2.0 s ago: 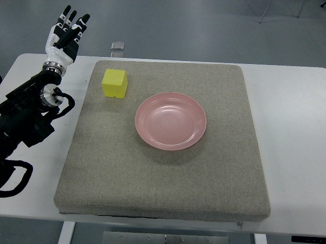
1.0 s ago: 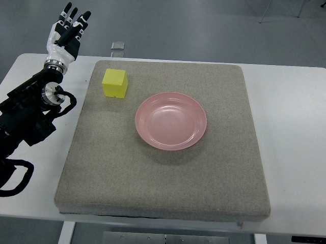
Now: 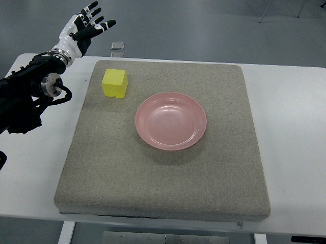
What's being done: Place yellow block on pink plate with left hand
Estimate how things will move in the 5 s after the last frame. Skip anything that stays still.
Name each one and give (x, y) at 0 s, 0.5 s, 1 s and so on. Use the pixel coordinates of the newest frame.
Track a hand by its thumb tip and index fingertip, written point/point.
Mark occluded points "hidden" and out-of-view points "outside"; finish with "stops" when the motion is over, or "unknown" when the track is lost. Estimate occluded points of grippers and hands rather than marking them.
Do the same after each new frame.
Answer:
yellow block: (115, 83) (115, 83) (115, 83) (115, 83) (115, 83) (115, 83) (113, 85) (112, 85) (115, 75) (131, 72) (158, 94)
black and white robot hand: (115, 22)/(97, 2) (123, 75)/(125, 39) (107, 82)/(127, 47) (108, 93)/(127, 62) (113, 97)/(133, 66) (111, 96)/(128, 72) (112, 92)/(125, 75) (113, 90)/(123, 76) (116, 80)/(126, 65) (132, 76)/(143, 62) (157, 99)/(171, 86)

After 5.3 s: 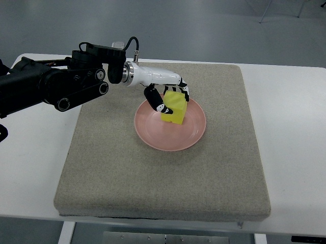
yellow block: (174, 108) (172, 112) (174, 113) (175, 112) (171, 111) (171, 110) (170, 108) (166, 109) (160, 113) (157, 114) (157, 114)
black and white robot hand: (172, 112)/(188, 101) (171, 117)/(187, 105) (169, 120)/(188, 107) (164, 122)/(188, 105) (158, 122)/(185, 104) (155, 124)/(185, 102) (152, 125)/(185, 100) (147, 126)/(181, 100) (144, 127)/(175, 100) (143, 119)/(171, 89) (136, 99)/(155, 65)

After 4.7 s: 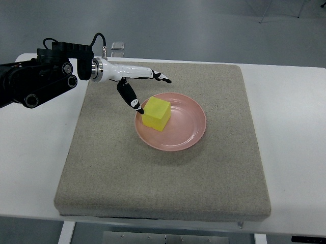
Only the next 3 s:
black and white robot hand: (143, 113)/(171, 82) (132, 91)/(146, 56) (120, 69)/(120, 29) (118, 52)/(98, 25) (116, 45)/(95, 26) (110, 37)/(87, 21) (104, 33)/(81, 18)

